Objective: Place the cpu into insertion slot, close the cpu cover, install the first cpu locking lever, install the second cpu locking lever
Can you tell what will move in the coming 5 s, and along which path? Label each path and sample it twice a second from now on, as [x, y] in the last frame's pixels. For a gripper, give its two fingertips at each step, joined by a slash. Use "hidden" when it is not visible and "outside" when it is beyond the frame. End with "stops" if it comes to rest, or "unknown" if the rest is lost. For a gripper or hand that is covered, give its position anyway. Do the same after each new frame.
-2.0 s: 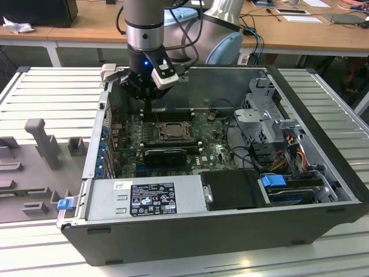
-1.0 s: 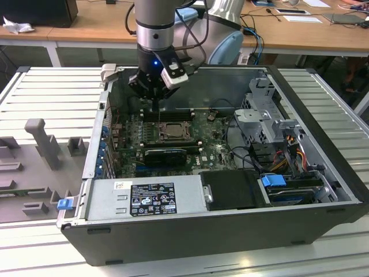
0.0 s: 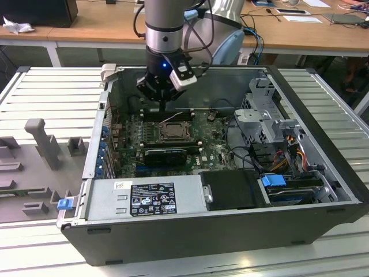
gripper: [164, 113]/[164, 113] [168, 113]/[168, 113] [170, 113]/[170, 113] [171, 113]/[171, 113] [175, 116]/[175, 116] [177, 116]/[177, 116] [177, 117]/[177, 117] [178, 118]/[177, 118] [178, 120]/[178, 120] stops

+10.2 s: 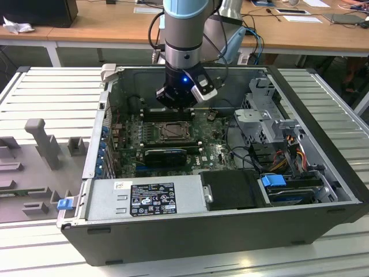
gripper: [180, 117]/[180, 117] [180, 116]/[180, 116] [181, 120]/[181, 120] [181, 125]/[181, 125] [182, 130]/[181, 130] [182, 131]/[181, 131] [180, 134]/[180, 134] [172, 135]/[172, 135] [166, 137]/[166, 137] [166, 139]/[166, 139] [165, 140]/[165, 140]

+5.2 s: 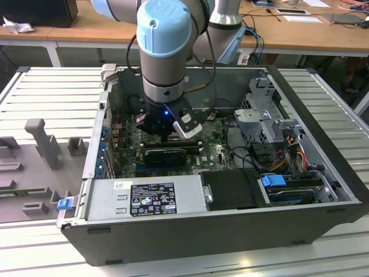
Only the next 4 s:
gripper: [164, 140]/[163, 140] [162, 140]/[162, 140] [160, 140]/[160, 140] [160, 141]/[160, 141] [159, 141]/[159, 141] [158, 141]/[158, 141] [158, 141]/[158, 141] [158, 137]/[157, 137] [157, 133]/[157, 134]

